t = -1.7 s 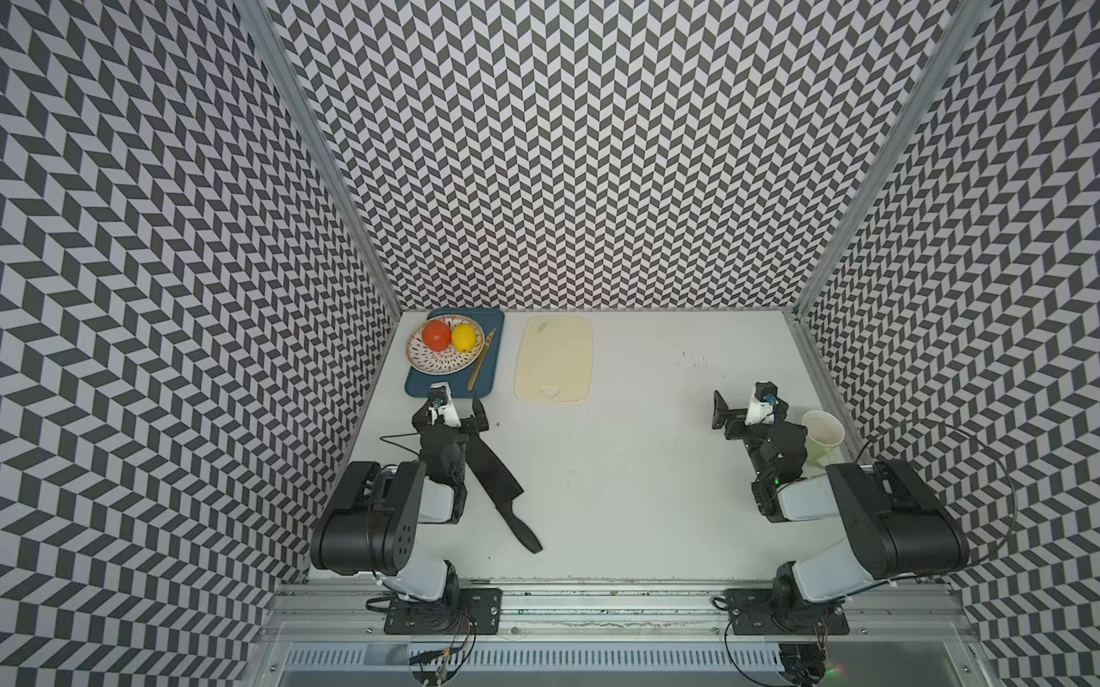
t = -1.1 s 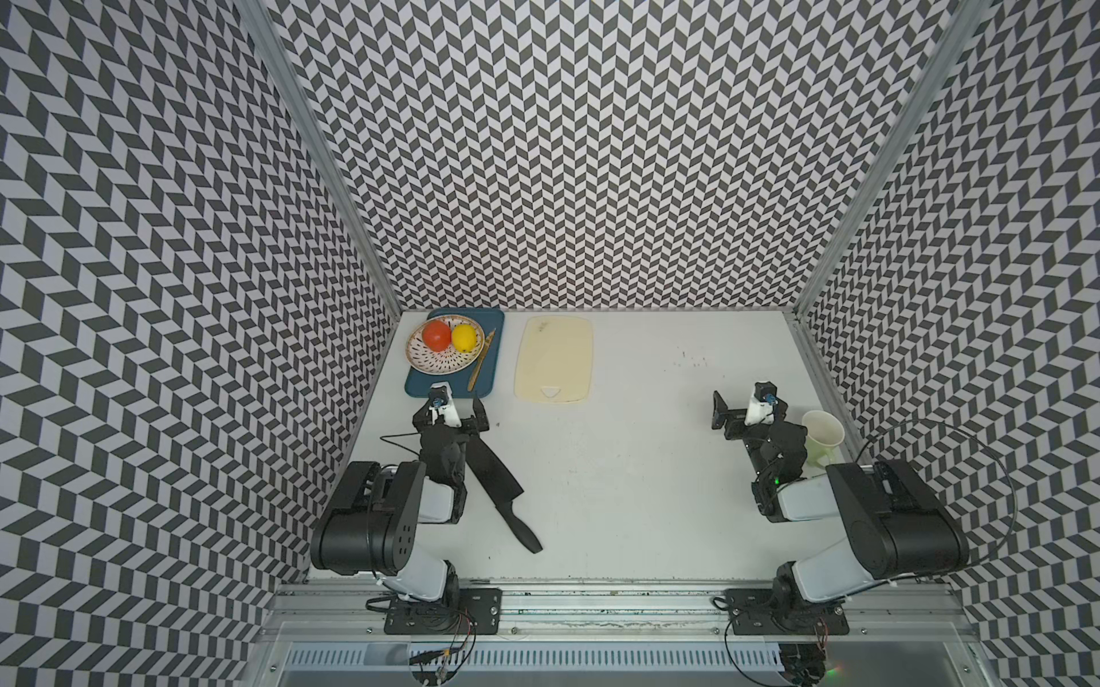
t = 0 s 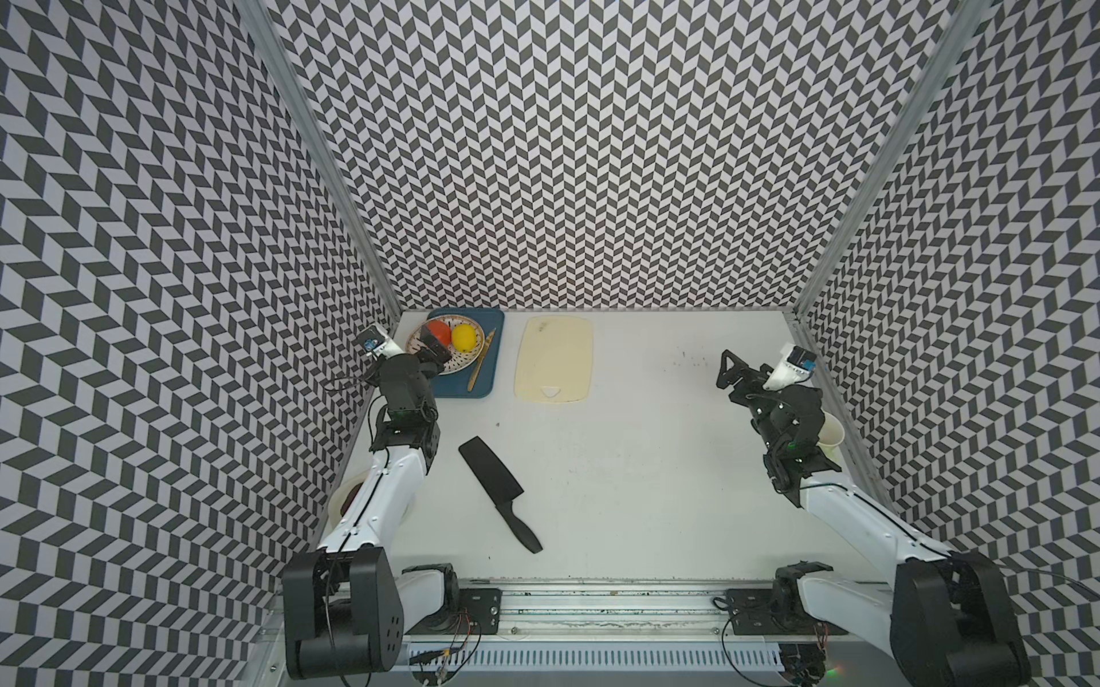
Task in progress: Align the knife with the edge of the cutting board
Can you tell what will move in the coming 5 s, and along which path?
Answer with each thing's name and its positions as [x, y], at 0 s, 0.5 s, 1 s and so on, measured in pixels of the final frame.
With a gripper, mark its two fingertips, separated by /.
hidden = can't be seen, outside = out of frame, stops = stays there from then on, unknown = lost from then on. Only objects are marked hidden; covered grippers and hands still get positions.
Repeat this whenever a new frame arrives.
cream cutting board: [555, 359] [555, 359] [555, 359] [560, 361] [565, 365] [576, 378] [592, 399] stops
robot's left gripper: [386, 353]/[427, 327] [458, 362]/[489, 343] [501, 339]/[530, 329] [514, 333]/[542, 325] [533, 331]/[559, 327] [579, 341]/[604, 344] [620, 362]/[644, 372] [619, 365]/[646, 375] [572, 329]/[609, 329] [519, 379]/[559, 363] [438, 423]/[469, 388]
robot's right gripper: [723, 353]/[758, 366] [634, 378]/[667, 380] [592, 393]/[627, 390] [567, 399]/[601, 393] [559, 395]/[592, 388] [558, 430]/[592, 420] [576, 455]/[612, 446] [589, 457]/[626, 450] [605, 440]/[642, 440] [580, 455]/[617, 446] [519, 516]/[538, 498]

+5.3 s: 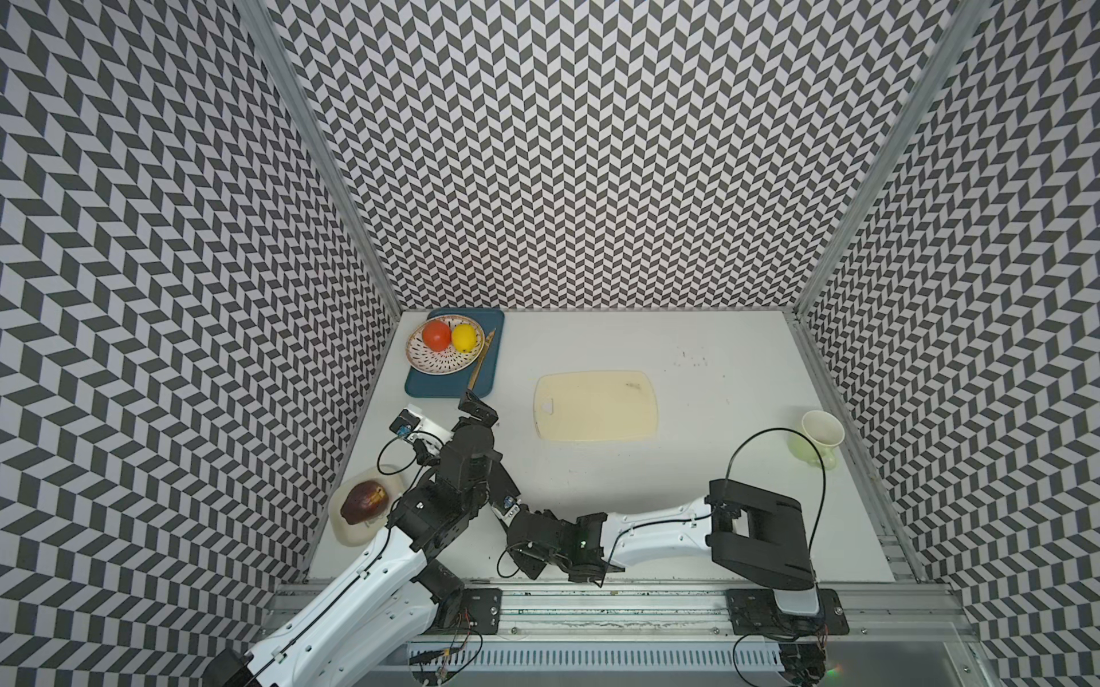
black cleaver knife: [500, 488] [521, 488] [553, 479] [553, 479] [551, 480] [552, 482] stops
robot's left gripper: [436, 426]/[467, 390] [442, 425]/[473, 390] [457, 426]/[489, 394] [442, 445]/[467, 407] [443, 451]/[467, 413] [445, 448]/[469, 410] [445, 447]/[469, 410] [445, 447]/[469, 410] [439, 445]/[460, 406] stops
robot's right gripper: [509, 546]/[523, 528] [536, 532]/[546, 521] [570, 534]/[586, 517] [560, 519]/[578, 502] [562, 520]/[576, 504] [568, 520]/[576, 510] [571, 529]/[583, 515] [571, 526]/[583, 512] stops

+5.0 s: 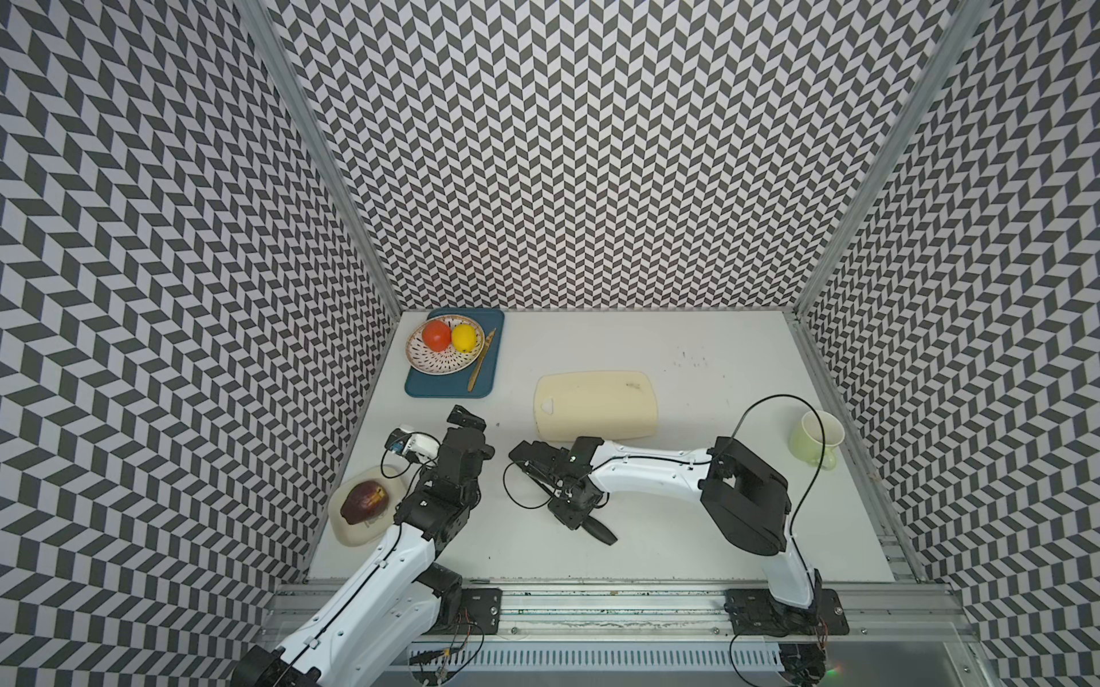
black cleaver knife: [559, 486] [563, 472] [568, 458] [588, 431] [624, 397] [632, 417] stops
robot's left gripper: [439, 446]/[460, 407] [438, 446]/[459, 407] [438, 447]/[458, 408] [444, 441]/[468, 405] [454, 437]/[480, 403] stops
robot's right gripper: [568, 520]/[580, 507] [572, 515]/[579, 507] [577, 492]/[584, 485] [596, 452]/[604, 447] [624, 426]/[633, 424] [631, 442]/[641, 441] [623, 442]/[646, 442] [630, 453]/[653, 451] [630, 454]/[645, 452] stops

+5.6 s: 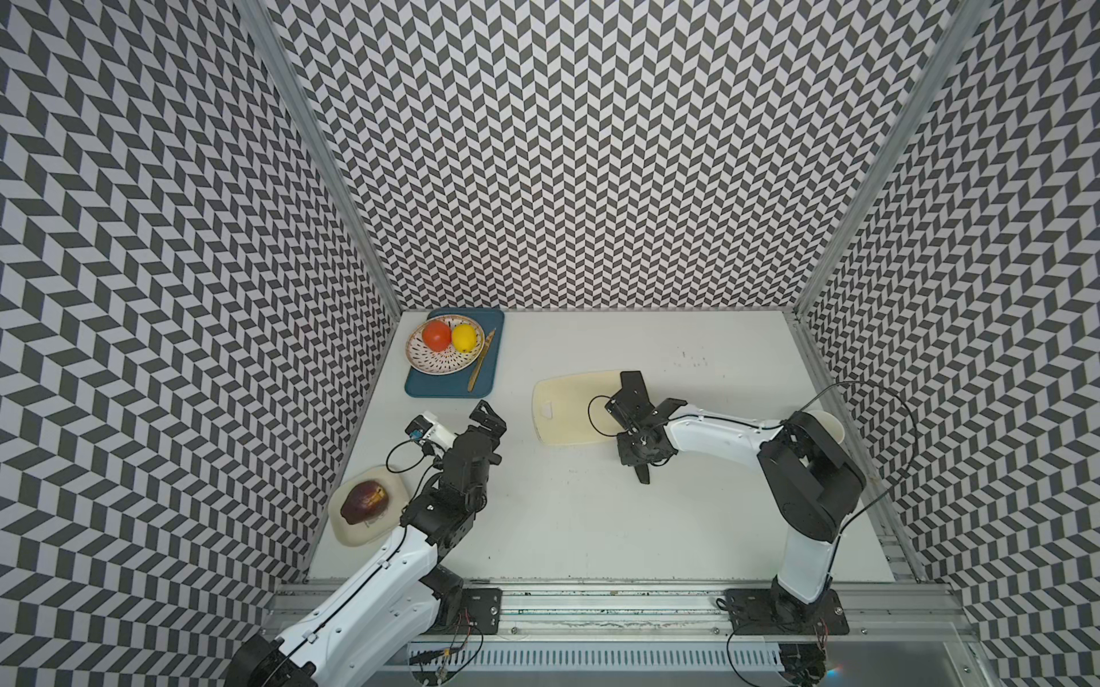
robot's left gripper: [458, 435]/[485, 402] [458, 435]/[485, 402] [458, 435]/[487, 404] [472, 428]/[505, 401] [482, 427]/[518, 404] [479, 410]/[513, 383] [449, 370]/[489, 349] [437, 389]/[479, 379] [430, 404]/[474, 397] stops
robot's right gripper: [631, 454]/[643, 452] [624, 454]/[651, 450] [625, 429]/[662, 425] [662, 387]/[706, 390] [706, 379]/[749, 389] [741, 382]/[785, 393] [722, 393]/[765, 394] stops

